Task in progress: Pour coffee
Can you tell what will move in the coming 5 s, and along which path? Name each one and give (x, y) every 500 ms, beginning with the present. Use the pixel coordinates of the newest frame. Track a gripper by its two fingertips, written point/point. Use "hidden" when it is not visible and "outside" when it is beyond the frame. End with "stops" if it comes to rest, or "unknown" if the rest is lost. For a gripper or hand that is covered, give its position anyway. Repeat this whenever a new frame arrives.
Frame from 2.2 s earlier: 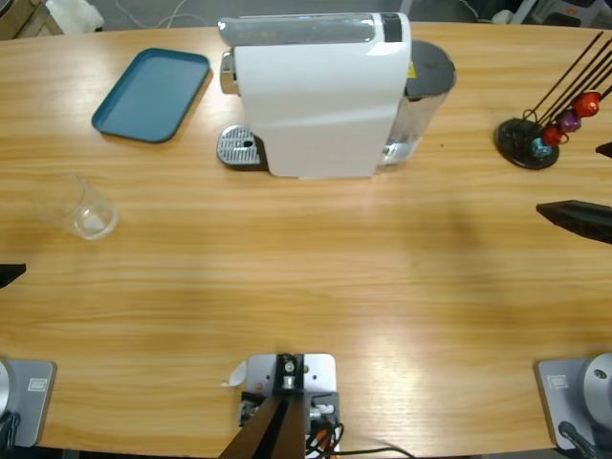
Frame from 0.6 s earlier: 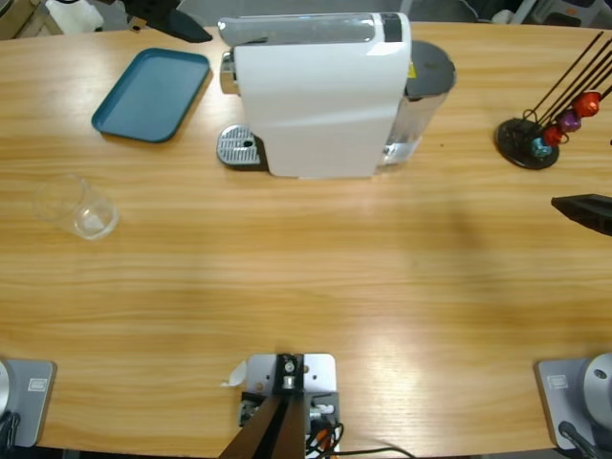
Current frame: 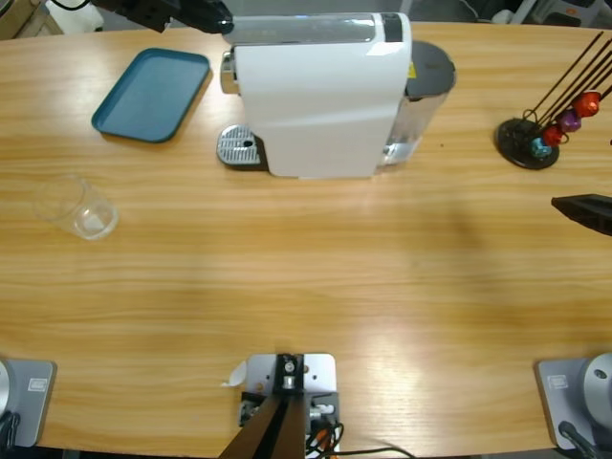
silver coffee machine lever: (297, 30) (330, 20) (362, 10) (368, 8) stops
red coffee capsule: (586, 104) (586, 104) (586, 104) (586, 104) (586, 104) (589, 99) (591, 95) hidden hidden hidden (262, 11)
robot's left gripper: (212, 9)/(212, 9) outside outside outside/(36, 211) outside/(29, 230) outside/(33, 234) (1, 168)/(38, 241) (0, 181)/(37, 251) outside/(17, 271) outside/(3, 276) outside/(3, 276)
robot's right gripper: (586, 206)/outside (586, 206)/outside (610, 175)/outside (594, 121)/outside (584, 114)/(600, 115) (590, 114)/(590, 114) outside outside (388, 11)/(388, 11) outside (284, 11)/(284, 11)

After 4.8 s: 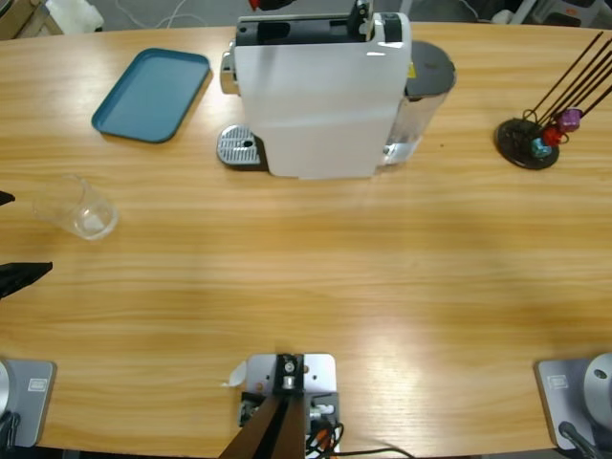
silver coffee machine lever: (368, 8) (368, 8) (371, 8) (371, 8) (371, 8) (369, 7) (358, 7) (341, 6) (318, 9) (294, 17) (294, 23)
red coffee capsule: (258, 1) (267, 25) hidden hidden hidden hidden hidden hidden hidden hidden hidden
robot's left gripper: outside/(3, 276) outside/(3, 276) outside/(1, 276) outside outside outside stops
robot's right gripper: outside (286, 27)/(286, 27) (283, 53)/outside (254, 48)/(254, 48) outside outside outside outside outside (248, 15)/(248, 15) (248, 24)/(248, 24)

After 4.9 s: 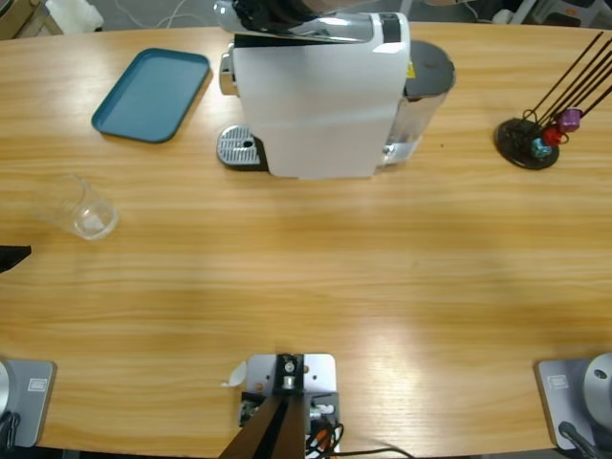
clear glass cup: (76, 208) (76, 208) (76, 208) (76, 208) (77, 208) (75, 207) (94, 187) (154, 138) (212, 112) (226, 121) (227, 126)
robot's left gripper: outside outside outside outside/(38, 189) (24, 209)/(91, 208) (47, 210)/(80, 208) (50, 191)/(50, 191) (141, 112)/(141, 112) (205, 102)/(205, 102) (218, 99)/(229, 126) (212, 99)/(231, 145)
robot's right gripper: (248, 21)/(248, 21) (209, 41)/(279, 34) outside (454, 74)/(513, 19) (464, 119)/(519, 64) (464, 122)/(520, 67) (465, 134)/(523, 83) (538, 134)/(597, 86) (566, 165)/outside stops

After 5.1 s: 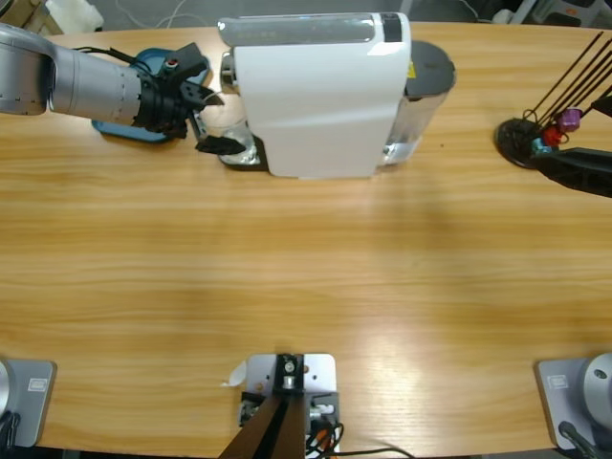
robot's left gripper: (212, 99)/(231, 145) (173, 92)/(195, 140) (6, 169)/(27, 216) outside outside/(14, 229) outside/(18, 226) outside/(18, 226) outside/(18, 225) stops
robot's right gripper: (566, 165)/outside (568, 157)/outside (556, 69)/(609, 43) outside outside (397, 5)/(397, 5) (408, 2)/(408, 2) (407, 1)/(407, 1) (407, 6)/(407, 6) (404, 11)/(404, 11) outside

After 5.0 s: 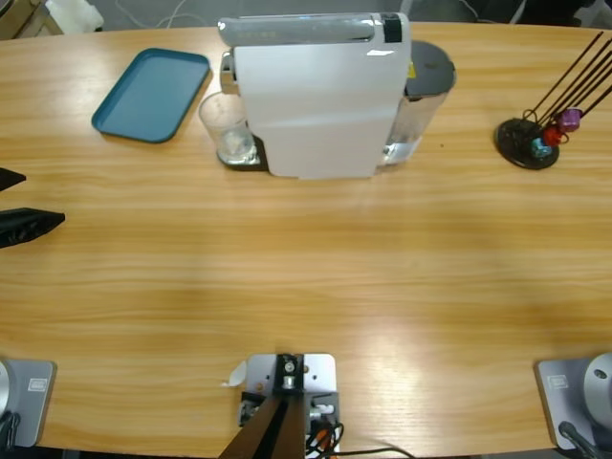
robot's left gripper: outside/(21, 222) outside/(27, 206) (19, 127)/(58, 168) (67, 103)/(109, 153) (72, 96)/(115, 145) (85, 117)/(123, 174) (83, 118)/(121, 172) (69, 112)/(109, 170) (54, 111)/(93, 173) stops
robot's right gripper: outside (453, 97)/(514, 54) (482, 164)/(536, 118) (498, 174)/(552, 124) (493, 188)/(545, 137) stops

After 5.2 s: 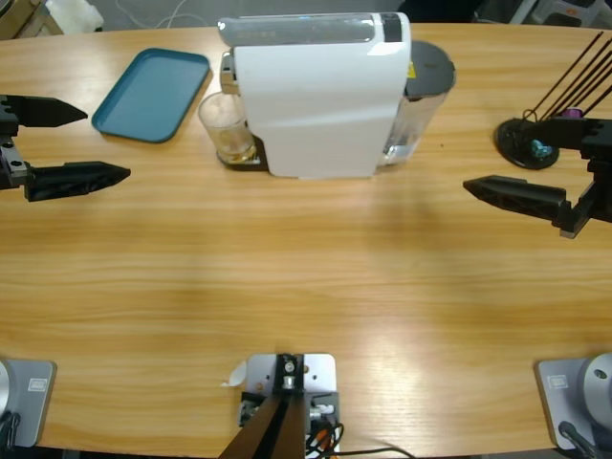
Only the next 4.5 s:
robot's left gripper: (57, 110)/(95, 171) (55, 108)/(97, 167) (78, 128)/(116, 185) (78, 128)/(116, 185) (123, 124)/(153, 179) (167, 88)/(191, 136) (188, 74)/(213, 117) (203, 80)/(226, 122) (212, 93)/(232, 130) (223, 109)/(232, 127)
robot's right gripper: (492, 189)/(545, 137) (491, 187)/(544, 135) (491, 186)/(544, 134) (491, 188)/(544, 137) (491, 189)/(543, 137) (485, 189)/(538, 138) (476, 193)/(528, 143) (472, 194)/(524, 145) (469, 195)/(521, 147) (463, 194)/(515, 146)

